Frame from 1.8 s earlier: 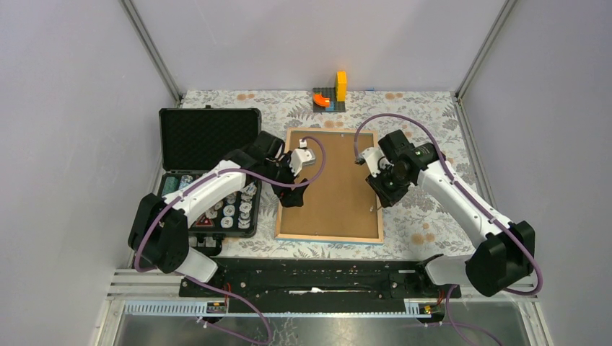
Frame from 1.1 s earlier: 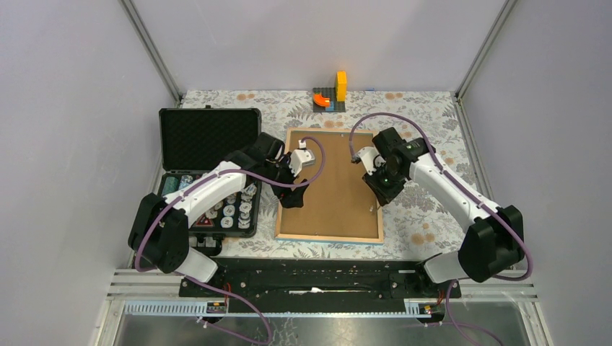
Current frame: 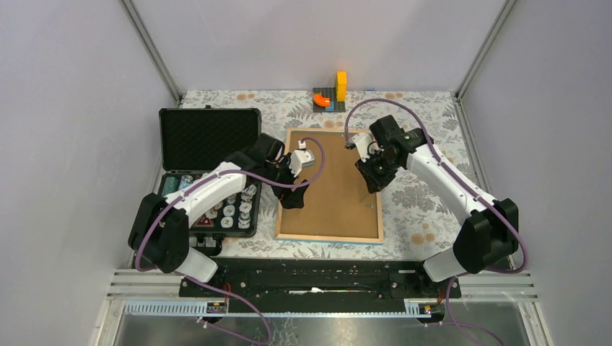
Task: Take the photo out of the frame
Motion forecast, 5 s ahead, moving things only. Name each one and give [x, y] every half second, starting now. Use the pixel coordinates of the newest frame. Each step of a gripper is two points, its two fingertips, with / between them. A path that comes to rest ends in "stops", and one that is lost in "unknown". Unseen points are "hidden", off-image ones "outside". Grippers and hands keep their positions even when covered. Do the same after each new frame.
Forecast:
orange-handled screwdriver: [371, 192] [346, 193] [344, 190] [342, 188] [341, 194] [342, 197] [342, 195] [355, 182] [376, 162] [383, 153] [384, 147]
robot's left gripper: [294, 187]/[304, 206] [319, 188]/[324, 213] [334, 206]/[334, 206] [334, 215]/[334, 215] [335, 219]/[335, 219] [335, 224]/[335, 224] [335, 225]/[335, 226] [307, 174]/[315, 192] [280, 166]/[296, 185] [277, 169]/[292, 188] [277, 171]/[293, 186]
robot's right gripper: [370, 191]/[373, 188] [345, 192]/[347, 190] [341, 186]/[343, 183] [343, 184]/[345, 178] [342, 193]/[343, 187] [342, 197]/[342, 193] [342, 197]/[342, 194] [354, 178]/[356, 176] [378, 156]/[381, 154] [381, 153]/[385, 151] [382, 146]/[386, 144]

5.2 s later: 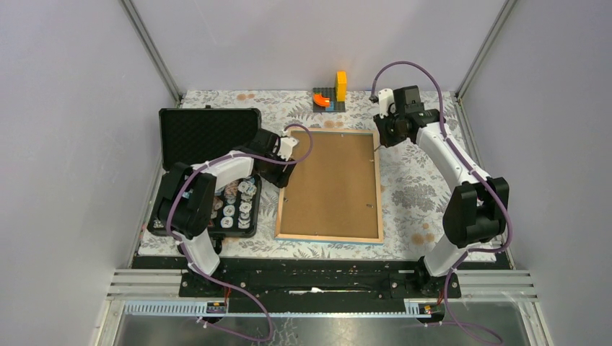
orange-handled screwdriver: [384, 144] [382, 143] [380, 145] [380, 146] [380, 149] [379, 152] [378, 154] [375, 152] [365, 134] [359, 134] [357, 130]
robot's right gripper: [382, 142]/[386, 140] [379, 142]/[382, 140] [377, 145]/[381, 142] [377, 146]/[381, 143] [376, 148]/[380, 146] [377, 152]/[380, 150] [377, 154]/[380, 152] [373, 152]/[377, 150] [364, 134]/[368, 132] [357, 134]/[360, 132] [355, 128]/[358, 126]

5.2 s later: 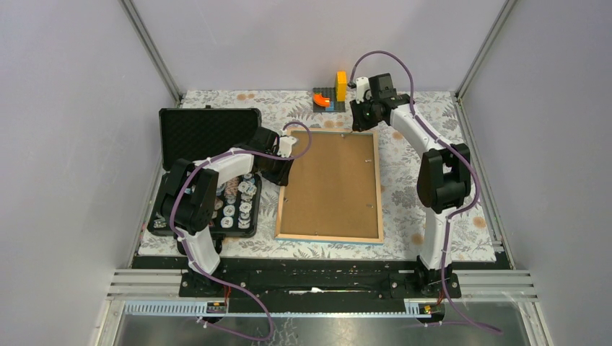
orange-handled screwdriver: [357, 128] [357, 128] [356, 126] [354, 125] [353, 125] [353, 126] [353, 130] [353, 133] [346, 136] [323, 159] hidden
robot's left gripper: [282, 181]/[288, 184] [282, 181]/[288, 184] [282, 181]/[288, 184] [282, 181]/[288, 184] [282, 181]/[288, 184] [282, 181]/[288, 184] [282, 181]/[288, 184] [282, 181]/[288, 185] [281, 160]/[292, 170] [304, 170]/[310, 187] [308, 177]/[310, 182]
robot's right gripper: [354, 128]/[358, 127] [355, 128]/[358, 126] [355, 126]/[358, 125] [351, 125]/[355, 124] [350, 126]/[353, 124] [350, 127]/[353, 125] [351, 131]/[354, 130] [352, 135]/[356, 134] [345, 134]/[348, 132] [320, 162]/[322, 161] [319, 170]/[321, 169]

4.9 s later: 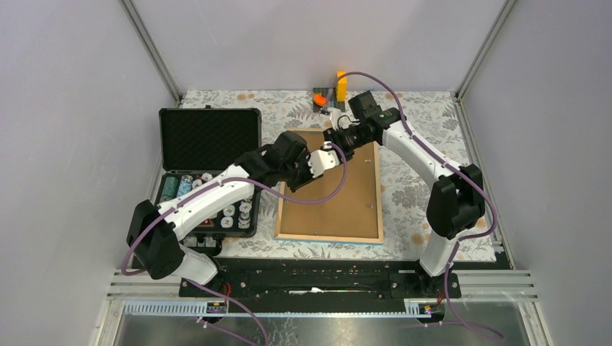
orange-handled screwdriver: hidden hidden hidden hidden [287, 118] [286, 117] [283, 115] [289, 130] [302, 163] [303, 182] [304, 194]
robot's left gripper: [308, 177]/[309, 182] [310, 181]/[310, 181] [311, 182]/[313, 188] [310, 170]/[310, 170] [304, 129]/[304, 129] [304, 124]/[304, 124] [303, 122]/[303, 122] [290, 129]/[301, 127] [278, 157]/[284, 162] [287, 181]/[289, 189] [299, 189]/[299, 198]
robot's right gripper: [319, 170]/[321, 169] [321, 174]/[323, 173] [321, 176]/[323, 174] [328, 145]/[336, 142] [311, 150]/[317, 144] [291, 152]/[297, 146] [290, 143]/[292, 142] [301, 156]/[301, 156] [321, 184]/[321, 184] [323, 202]/[323, 202] [324, 214]/[324, 214]

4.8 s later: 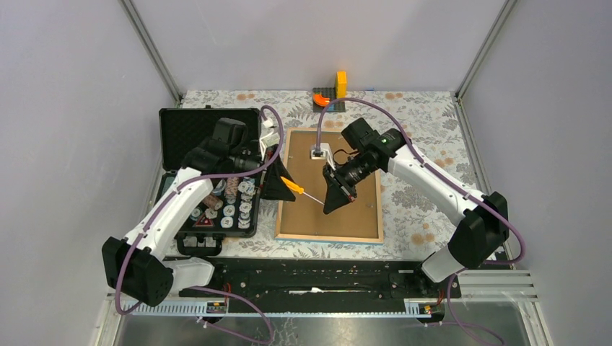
orange-handled screwdriver: [304, 193] [304, 196] [304, 197] [285, 166] [278, 152] hidden hidden hidden hidden hidden hidden
robot's left gripper: [296, 186]/[296, 197] [301, 191]/[301, 197] [301, 194]/[301, 196] [287, 165]/[289, 167] [279, 150]/[281, 152] [285, 143]/[287, 146] [286, 143]/[288, 146] [286, 146]/[287, 149] [286, 148]/[288, 151] [287, 151]/[288, 154] [288, 153]/[289, 156]
robot's right gripper: [324, 211]/[324, 211] [325, 216]/[325, 216] [326, 222]/[325, 210] [344, 172]/[359, 163] [365, 155]/[388, 152] [366, 155]/[388, 154] [366, 158]/[385, 157] stops

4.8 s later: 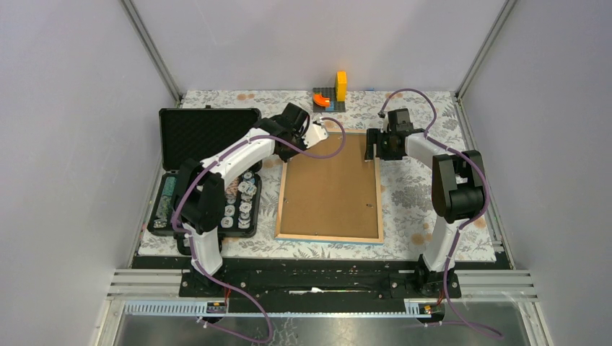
robot's left gripper: [287, 153]/[289, 156] [290, 153]/[291, 156] [294, 157]/[295, 160] [279, 181]/[280, 184] [280, 197]/[281, 200] [281, 195]/[282, 199] [282, 193]/[283, 197] [284, 191]/[285, 194] [287, 191]/[288, 194] [294, 187]/[296, 191] [289, 178]/[291, 181]
robot's right gripper: [366, 158]/[384, 158] [365, 158]/[384, 158] [363, 158]/[383, 159] [361, 157]/[382, 156] [364, 172]/[385, 171] [367, 176]/[383, 176] [371, 180]/[382, 179] [373, 180]/[382, 180] [373, 180]/[381, 180] [375, 179]/[380, 179] [378, 175]/[383, 173]

